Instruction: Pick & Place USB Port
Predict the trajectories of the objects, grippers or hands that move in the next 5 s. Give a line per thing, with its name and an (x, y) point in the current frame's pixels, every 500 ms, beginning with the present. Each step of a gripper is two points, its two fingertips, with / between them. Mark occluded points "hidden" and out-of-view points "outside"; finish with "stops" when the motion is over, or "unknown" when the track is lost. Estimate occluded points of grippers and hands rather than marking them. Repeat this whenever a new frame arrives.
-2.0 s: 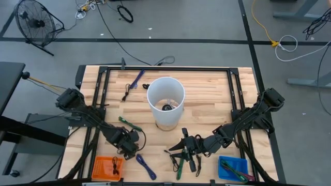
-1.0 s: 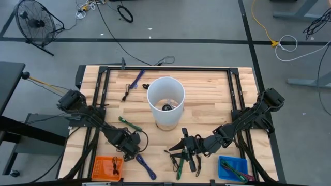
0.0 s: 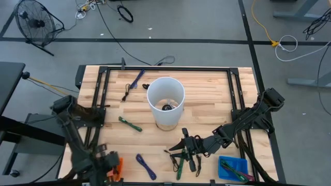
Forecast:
green bundled cable: (130, 124) (130, 124) (130, 124) (130, 124) (130, 124) (130, 124) (130, 124) (130, 124) (130, 124) (131, 125) (140, 135)
robot's left gripper: (111, 165)/(111, 165) (107, 166)/(107, 166) (106, 164)/(107, 168) (111, 152)/(112, 156) (126, 128)/(126, 130) (128, 123)/(128, 125) (130, 122)/(130, 124) (131, 123)/(131, 127) (133, 124)/(132, 130) (132, 126)/(132, 127) (142, 138)/(141, 139)

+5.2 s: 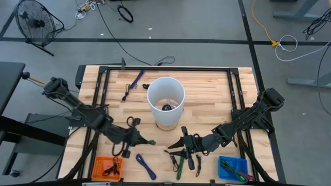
green bundled cable: (145, 141) (152, 143) (158, 145) (160, 142) (163, 140) (181, 145) (216, 167) (234, 172) (239, 175) stops
robot's left gripper: (147, 143)/(147, 144) (154, 144)/(154, 144) (161, 145)/(161, 146) (162, 143)/(162, 144) (162, 142)/(162, 144) (159, 149)/(158, 152) (157, 152)/(156, 155) stops
robot's right gripper: (169, 153)/(168, 148) (168, 152)/(167, 146) (166, 150)/(165, 137) (161, 144)/(161, 136) (162, 139)/(162, 139) (181, 143)/(181, 143) (213, 167)/(213, 167) (227, 166)/(227, 165) (233, 165)/(233, 165) (231, 170)/(231, 170) (229, 170)/(230, 168)

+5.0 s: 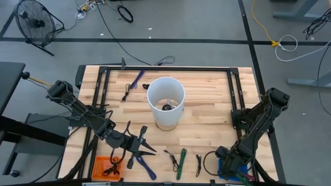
black USB cable: (199, 165) (199, 165) (199, 165) (199, 165) (199, 165) (199, 165) (190, 160) (173, 152) (169, 150) (162, 148) (155, 146)
robot's left gripper: (156, 152)/(155, 155) (156, 152)/(155, 154) (156, 152)/(155, 154) (156, 152)/(155, 154) (156, 152)/(155, 154) (156, 152)/(155, 154) (156, 152)/(155, 154) (159, 148)/(158, 151) (163, 138)/(161, 148) (163, 141)/(160, 151) (161, 144)/(159, 150)
robot's right gripper: (229, 170)/(230, 168) (225, 171)/(228, 167) (202, 168)/(205, 165) (198, 169)/(201, 166) (198, 163)/(201, 161) (199, 162)/(200, 162) (191, 156)/(191, 156) (173, 153)/(173, 153) (170, 147)/(170, 147) (156, 146)/(156, 146) (153, 141)/(153, 141)

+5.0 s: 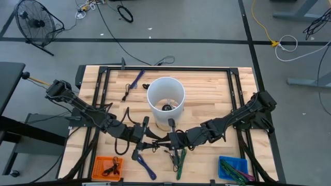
black USB cable: (155, 146) (155, 149) (156, 151) (156, 153) (155, 151) (152, 155) (135, 166) (114, 168) (112, 166) (110, 165) (110, 165)
robot's left gripper: (161, 144)/(159, 150) (161, 146)/(157, 158) (161, 145)/(158, 156) (162, 142)/(159, 152) (161, 148)/(160, 149) (157, 152)/(157, 153) (137, 165)/(137, 167) (112, 168)/(111, 169) (105, 165)/(105, 166) (103, 163)/(104, 168) (113, 160)/(113, 165)
robot's right gripper: (153, 141)/(153, 141) (155, 138)/(155, 138) (156, 141)/(156, 141) (156, 147)/(156, 147) (156, 148)/(156, 148) (159, 157)/(157, 150) (167, 157)/(166, 151) stops

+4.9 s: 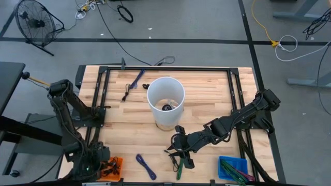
blue bundled cable: (146, 167) (146, 167) (146, 167) (146, 167) (147, 167) (149, 167) (149, 164) (146, 147) (150, 141) (153, 136) (158, 132)
robot's left gripper: (108, 163)/(108, 168) (133, 159)/(131, 164) (143, 161)/(140, 165) (144, 160)/(141, 164) (144, 159)/(141, 164) (143, 162)/(143, 163) (146, 162)/(145, 163) (140, 144)/(140, 146) (146, 138)/(146, 140) (149, 136)/(149, 138) (148, 135)/(149, 139)
robot's right gripper: (169, 156)/(168, 151) (169, 156)/(168, 151) (169, 156)/(168, 150) (169, 156)/(168, 150) (169, 156)/(168, 150) (169, 156)/(168, 150) (171, 155)/(170, 150) (161, 150)/(160, 144) (159, 152)/(158, 145) (157, 144)/(156, 134) (156, 134)/(156, 133)

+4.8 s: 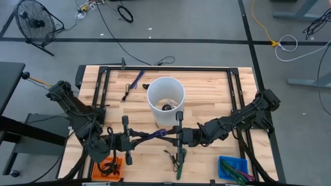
blue bundled cable: (155, 135) (162, 129) (202, 145) (215, 157) (228, 168) (234, 171) stops
robot's left gripper: (149, 136)/(149, 138) (145, 136)/(145, 143) (142, 139)/(142, 146) (142, 141)/(142, 147) stops
robot's right gripper: (156, 135)/(156, 134) (164, 131)/(164, 130) (199, 142)/(199, 142) (221, 160)/(221, 160) (227, 163)/(227, 163) (232, 164)/(232, 164) (229, 168)/(230, 167) (228, 167)/(231, 162) (222, 164)/(224, 159) (200, 170)/(202, 166) (186, 167)/(188, 162)

